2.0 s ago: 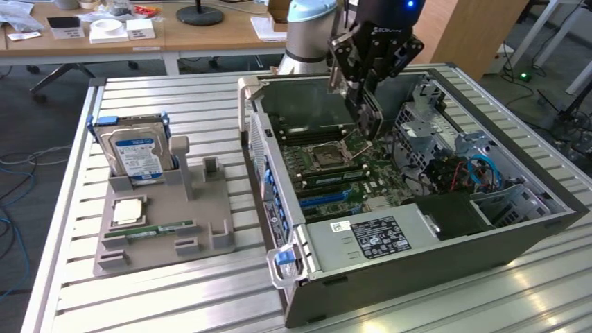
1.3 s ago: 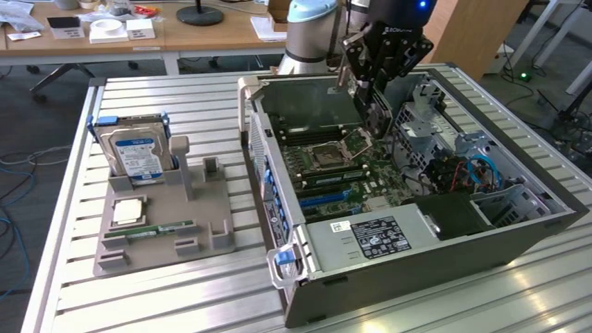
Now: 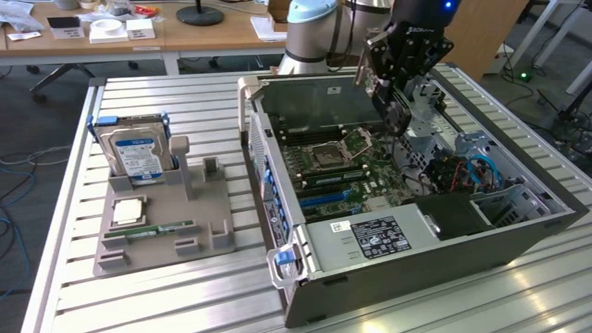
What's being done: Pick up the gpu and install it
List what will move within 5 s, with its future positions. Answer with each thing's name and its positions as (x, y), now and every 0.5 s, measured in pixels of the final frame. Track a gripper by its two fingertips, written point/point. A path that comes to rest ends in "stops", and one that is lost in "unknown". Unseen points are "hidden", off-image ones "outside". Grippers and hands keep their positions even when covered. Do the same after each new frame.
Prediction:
graphics card: (386, 97) (394, 96) (400, 95) (404, 94) stops
black robot gripper: (386, 98)/(393, 96) (393, 97)/(401, 96) (399, 97)/(407, 95) (403, 96)/(411, 94) stops

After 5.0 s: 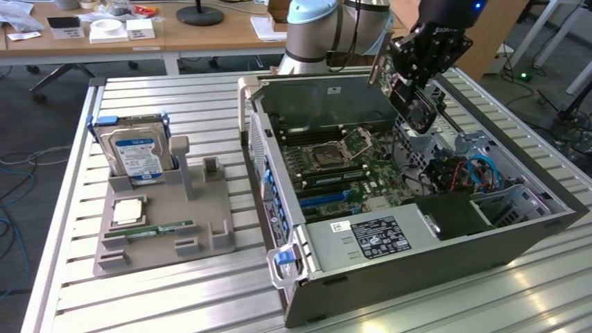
graphics card: (406, 93) (405, 93) (403, 93) (401, 93) (400, 94) (399, 94) (398, 94) (396, 95) stops

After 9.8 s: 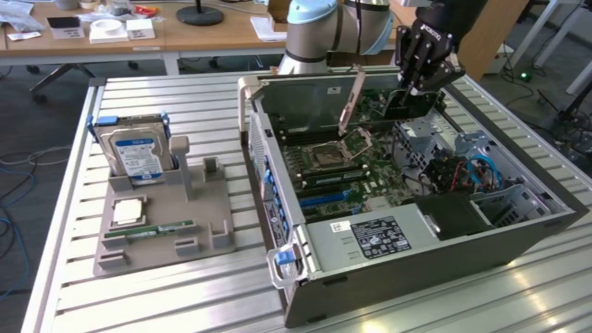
graphics card: (390, 104) (389, 104) (387, 105) (386, 105) (384, 106) (383, 109) (382, 112) (380, 115) (379, 116) stops
black robot gripper: (410, 97)/(407, 93) (408, 98)/(405, 93) (407, 98)/(404, 94) (405, 99)/(402, 94) (404, 100)/(401, 95) (402, 103)/(399, 98) (400, 105)/(397, 101) (399, 108)/(396, 104) (398, 109)/(395, 105) stops

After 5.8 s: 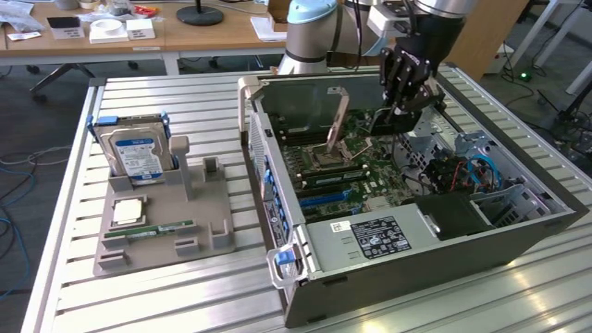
graphics card: (374, 123) (371, 126) (368, 128) (366, 130) (366, 132) (365, 134) (364, 135) (362, 139) (360, 143) (358, 147) (357, 148)
black robot gripper: (392, 117)/(389, 112) (388, 119)/(386, 115) (386, 121)/(383, 117) (384, 123)/(381, 118) (383, 126)/(380, 121) (383, 128)/(380, 123) (382, 130)/(379, 125) (379, 133)/(377, 129) (377, 138)/(374, 133) (374, 142)/(371, 137) (374, 142)/(371, 138)

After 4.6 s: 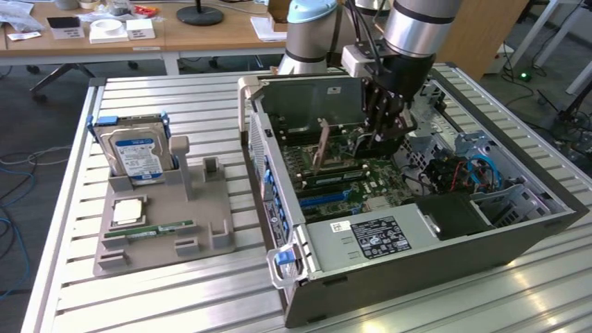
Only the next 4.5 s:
graphics card: (357, 148) (357, 148) (357, 150) (356, 153) (355, 155) (355, 158) (354, 160) (353, 163) stops
black robot gripper: (374, 142)/(371, 138) (374, 142)/(371, 138) (373, 144)/(370, 140) (372, 147)/(369, 142) (371, 150)/(368, 146) (370, 153)/(367, 149) (369, 156)/(366, 151) (368, 158)/(365, 153) stops

